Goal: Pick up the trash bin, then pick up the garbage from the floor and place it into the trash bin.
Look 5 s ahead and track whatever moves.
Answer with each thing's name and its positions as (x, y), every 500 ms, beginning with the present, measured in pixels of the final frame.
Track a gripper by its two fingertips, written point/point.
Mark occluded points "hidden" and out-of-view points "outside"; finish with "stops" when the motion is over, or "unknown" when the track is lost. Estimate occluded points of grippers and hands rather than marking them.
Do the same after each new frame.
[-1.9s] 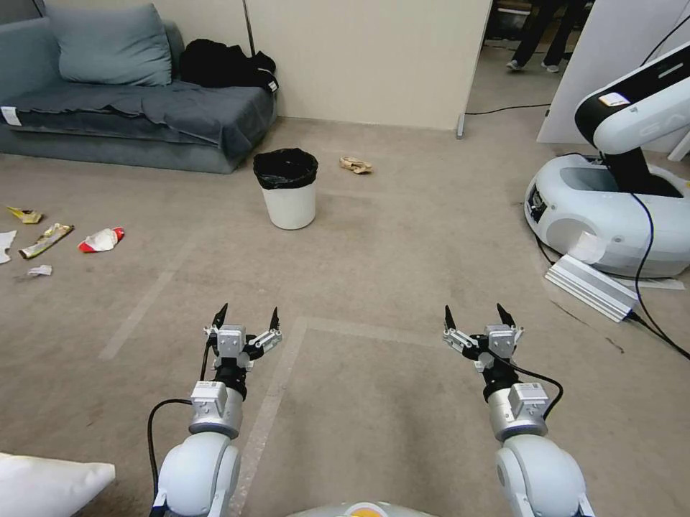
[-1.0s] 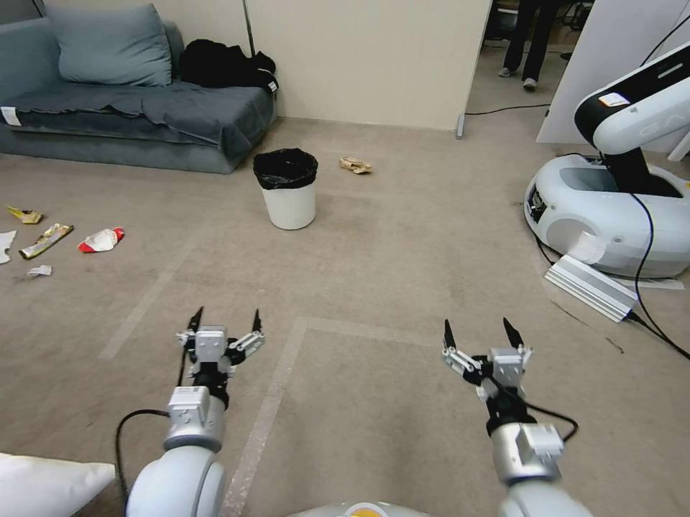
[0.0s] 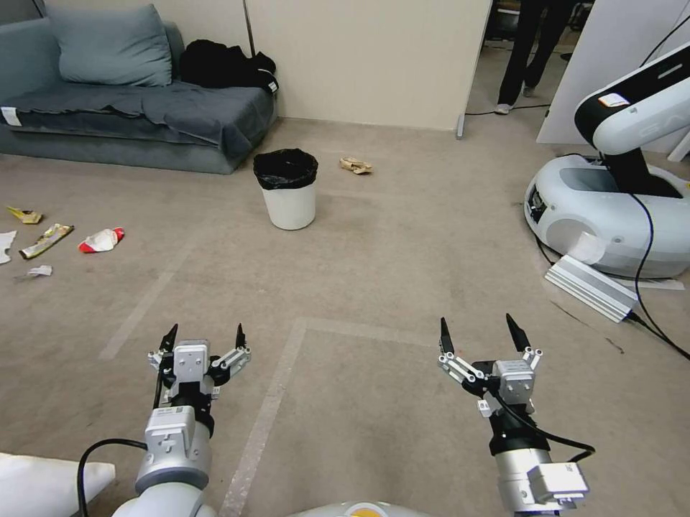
white trash bin with black liner: (287, 188) (286, 191) (280, 208) (274, 229) (266, 255) (258, 281) (249, 313) (236, 352) (233, 364) (234, 368) (234, 369)
crumpled brown paper bag: (356, 166) (356, 168) (356, 179) (356, 194) (356, 210) (356, 226) (357, 246) (359, 267) (359, 274) stops
robot's left gripper: (177, 328)/(240, 325) (186, 328)/(248, 327) (187, 327)/(249, 327) (186, 327)/(248, 327) (182, 326)/(245, 325) (182, 325)/(245, 325) (182, 323)/(245, 323) (179, 321)/(243, 321) (172, 318)/(237, 317) (134, 317)/(203, 310) (144, 330)/(207, 320)
robot's right gripper: (506, 318)/(443, 321) (501, 318)/(438, 323) (499, 318)/(437, 324) (496, 318)/(434, 325) (495, 318)/(432, 326) (494, 318)/(432, 327) (493, 318)/(431, 327) (491, 317)/(429, 327) (495, 313)/(431, 324) (497, 315)/(433, 325) (494, 320)/(431, 330)

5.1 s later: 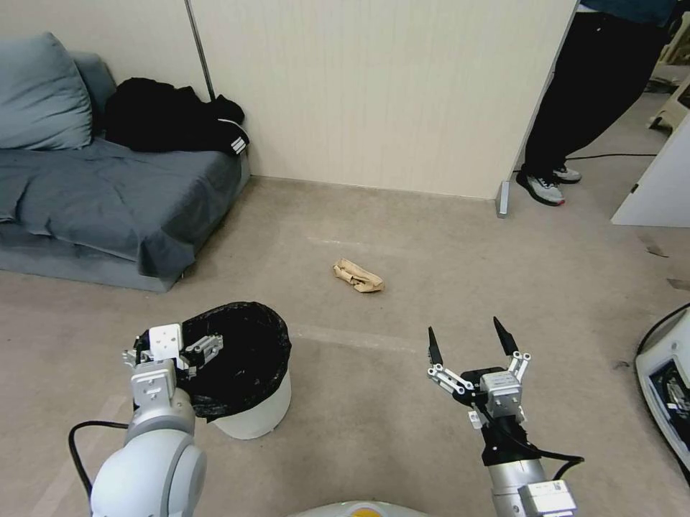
white trash bin with black liner: (234, 369) (234, 369) (234, 369) (234, 369) (234, 369) (235, 369) (236, 369) (239, 371) (239, 350) (246, 359) (250, 366)
robot's left gripper: (148, 334)/(209, 323) (149, 348)/(206, 335) (154, 361)/(208, 347) (145, 373)/(200, 357) (153, 380)/(197, 367) (175, 379)/(189, 375) (179, 382)/(184, 380) (180, 363)/(182, 363) (175, 339)/(176, 339) (183, 349)/(184, 349) (185, 353)/(186, 353)
robot's right gripper: (493, 321)/(431, 331) (491, 324)/(429, 334) (490, 327)/(428, 337) (488, 327)/(427, 338) (487, 329)/(426, 339) (489, 328)/(427, 339) (497, 323)/(433, 331) (493, 314)/(429, 323) (495, 308)/(431, 316) (486, 312)/(423, 322) (482, 312)/(420, 325)

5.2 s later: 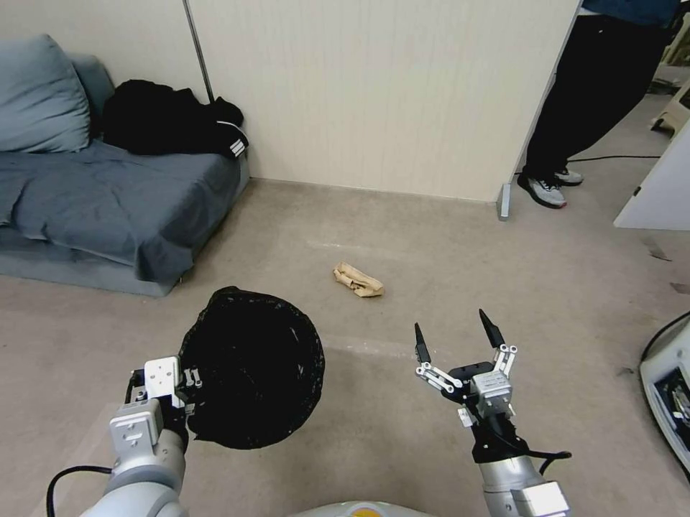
crumpled brown paper bag: (358, 281) (359, 301) (360, 323) (360, 337) stops
robot's right gripper: (480, 313)/(418, 326) (479, 313)/(417, 327) (481, 312)/(419, 326) (481, 310)/(419, 324) (482, 309)/(419, 323) (498, 289)/(435, 297) (488, 284)/(433, 286) (433, 301)/(390, 311) (384, 329)/(350, 349) (374, 330)/(344, 353) (370, 333)/(345, 361)

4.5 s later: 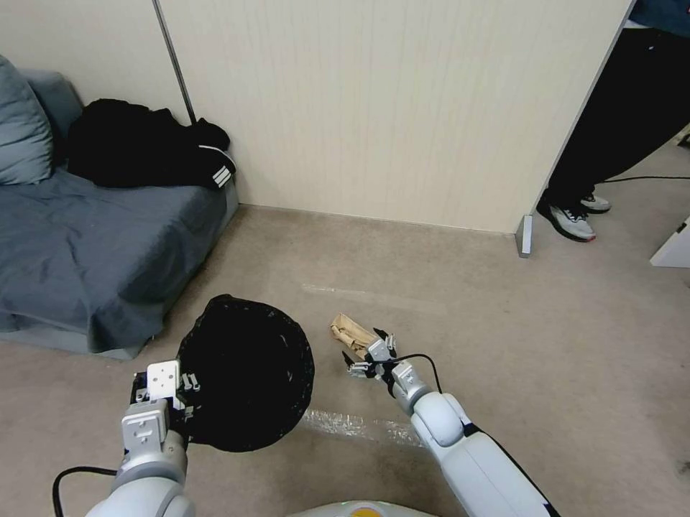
crumpled brown paper bag: (360, 339) (360, 339) (360, 339) (360, 339) (360, 338) (346, 319) (323, 289) (300, 258) (258, 321) (256, 364) (245, 404)
robot's right gripper: (374, 330)/(344, 353) (370, 333)/(345, 361) (374, 333)/(353, 361) (374, 336)/(358, 356) (367, 344)/(363, 349) (368, 343)/(368, 343) (365, 303)/(365, 303) (310, 284)/(310, 284) (273, 349)/(273, 349) (276, 377)/(270, 386) (280, 367)/(255, 405)

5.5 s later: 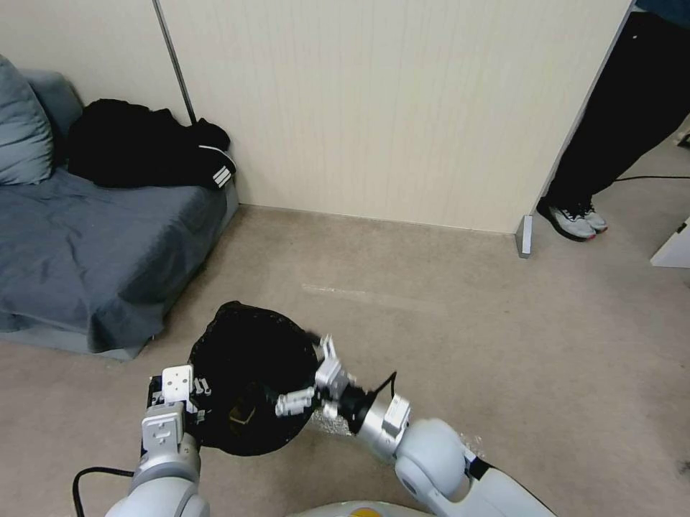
robot's right gripper: (294, 330)/(255, 377) (364, 273)/(319, 292) (395, 283)/(350, 297) (398, 286)/(353, 299) (405, 280)/(360, 292) (406, 279)/(361, 291) (406, 278)/(361, 291) (409, 276)/(364, 289) stops

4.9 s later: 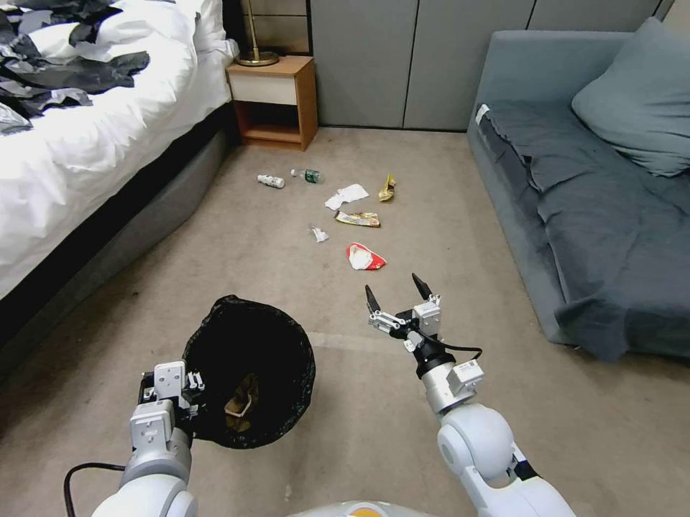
white trash bin with black liner: (248, 372) (248, 369) (249, 369) (249, 367) (248, 364) stops
robot's right gripper: (413, 276)/(368, 288) (427, 269)/(382, 277) (478, 263)/(430, 262) (475, 268)/(427, 269) (472, 273)/(424, 276) stops

